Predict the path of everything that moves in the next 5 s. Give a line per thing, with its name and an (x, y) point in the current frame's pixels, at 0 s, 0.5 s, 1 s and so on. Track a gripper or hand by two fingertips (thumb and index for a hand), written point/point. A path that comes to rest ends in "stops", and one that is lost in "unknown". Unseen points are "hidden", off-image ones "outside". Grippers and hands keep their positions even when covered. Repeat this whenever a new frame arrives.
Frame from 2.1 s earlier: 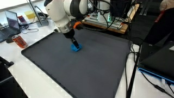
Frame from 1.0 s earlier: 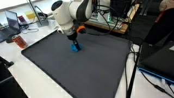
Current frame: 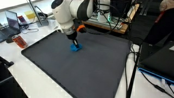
gripper: (77, 45)/(78, 47) (76, 44)/(78, 49) (77, 46)/(77, 47) (76, 42)/(78, 47) (75, 34)/(80, 41) (76, 32)/(80, 41) (79, 31)/(81, 41) (82, 34)/(81, 44) (83, 37)/(80, 48) (83, 42)/(78, 53) (84, 46)/(77, 56)

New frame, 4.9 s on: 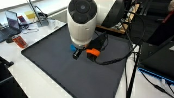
gripper: (84, 46)/(77, 56) (84, 46)/(77, 56) (82, 45)/(75, 54) (79, 41)/(72, 51) (69, 37)/(65, 48) (63, 34)/(62, 46) (63, 32)/(65, 43) (62, 34)/(65, 44) (60, 36)/(64, 43) (59, 37)/(64, 43) (58, 40)/(63, 45)

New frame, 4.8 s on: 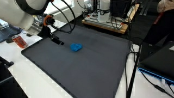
gripper: (59, 39)/(63, 44) (58, 41)/(62, 45) (58, 43)/(62, 46) (60, 44)/(64, 46) (61, 42)/(65, 43) (66, 39)/(70, 40) (70, 36)/(74, 37) (70, 35)/(74, 35) (69, 34)/(73, 35) (70, 34)/(74, 36) (73, 34)/(77, 36)

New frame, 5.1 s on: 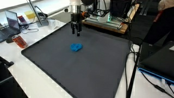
gripper: (74, 34)/(78, 36) (78, 34)/(82, 37) (80, 34)/(84, 37) (79, 35)/(84, 38) (78, 36)/(84, 39) (77, 37)/(84, 41) (74, 39)/(82, 43) (73, 40)/(81, 44) (72, 42)/(80, 45) stops

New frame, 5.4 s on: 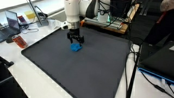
gripper: (72, 43)/(80, 46) (72, 44)/(81, 47) (73, 46)/(79, 48) (75, 48)/(77, 48) (74, 48)/(78, 48) (72, 46)/(80, 48) (71, 41)/(79, 44) (72, 35)/(80, 40) (76, 32)/(84, 39) (78, 30)/(85, 38) (78, 31)/(84, 40)

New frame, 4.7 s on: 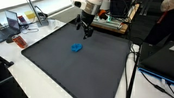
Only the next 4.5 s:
white VR controller: hidden hidden hidden hidden hidden hidden hidden hidden (170, 21) (162, 19)
human hand: outside outside outside outside outside outside outside outside (172, 16)/(161, 24) (163, 14)/(153, 22)
gripper: (78, 30)/(84, 39) (79, 31)/(84, 40) (80, 31)/(85, 42) (81, 35)/(85, 46) (73, 40)/(77, 51) (69, 40)/(75, 50) (67, 38)/(74, 48) (65, 41)/(73, 50) (63, 44)/(71, 51) (62, 46)/(69, 51)

